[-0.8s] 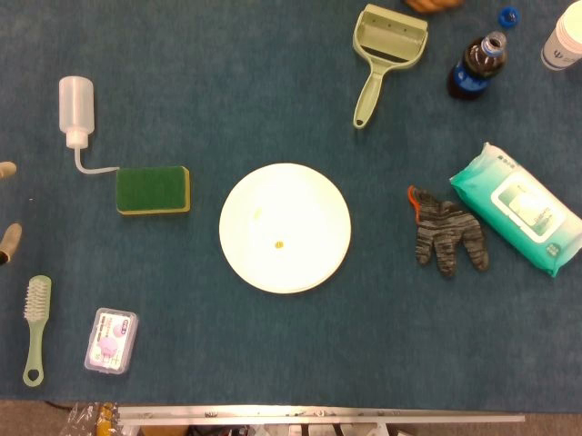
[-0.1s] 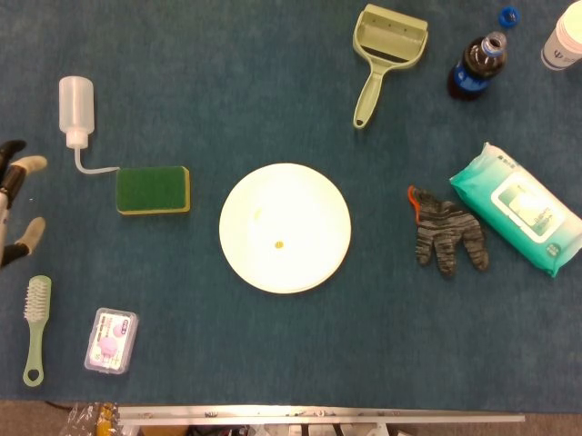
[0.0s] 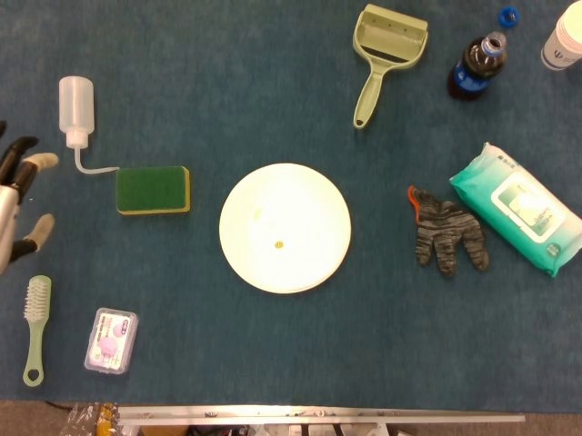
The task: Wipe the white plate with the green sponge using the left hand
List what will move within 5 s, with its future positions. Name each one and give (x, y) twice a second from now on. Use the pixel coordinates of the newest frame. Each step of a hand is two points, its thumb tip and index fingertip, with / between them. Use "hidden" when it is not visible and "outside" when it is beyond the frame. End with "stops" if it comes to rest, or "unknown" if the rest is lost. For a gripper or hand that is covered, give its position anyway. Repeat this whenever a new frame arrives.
green and yellow sponge: (153, 190) (153, 190) (153, 190) (153, 190) (153, 190) (152, 192) (155, 195) (165, 203) (194, 220) (229, 234) (256, 238)
five-fingered robot hand: (49, 218)/(55, 160) (109, 219)/(115, 157) (155, 219)/(160, 156) (144, 217)/(144, 157) (137, 214)/(131, 158) (132, 215)/(129, 163) (130, 216)/(133, 166) (134, 222)/(145, 169) (163, 234)/(182, 183) (199, 244)/(224, 197) (228, 246)/(253, 201)

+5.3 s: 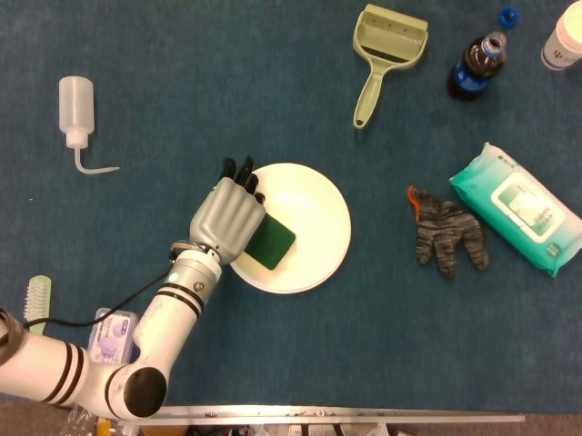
green and yellow sponge: (261, 236) (259, 227) (264, 230) (265, 232) (253, 220) (267, 230) (273, 234) (260, 221) (235, 205) (208, 191) (180, 192)
five-fingered robot hand: (234, 243)/(260, 200) (233, 235)/(260, 192) (238, 237)/(267, 194) (241, 239)/(269, 196) (229, 227)/(258, 183) (242, 237)/(272, 193) (249, 241)/(279, 197) (236, 227)/(266, 184) (210, 213)/(240, 169) (179, 201)/(207, 154) (149, 205)/(168, 154)

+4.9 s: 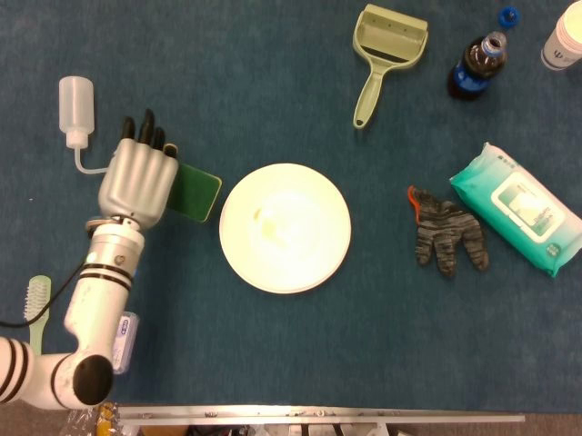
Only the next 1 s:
green and yellow sponge: (184, 189) (165, 203) (161, 203)
five-fingered robot hand: (153, 202)/(173, 151) (133, 219)/(150, 165) (127, 233)/(147, 161)

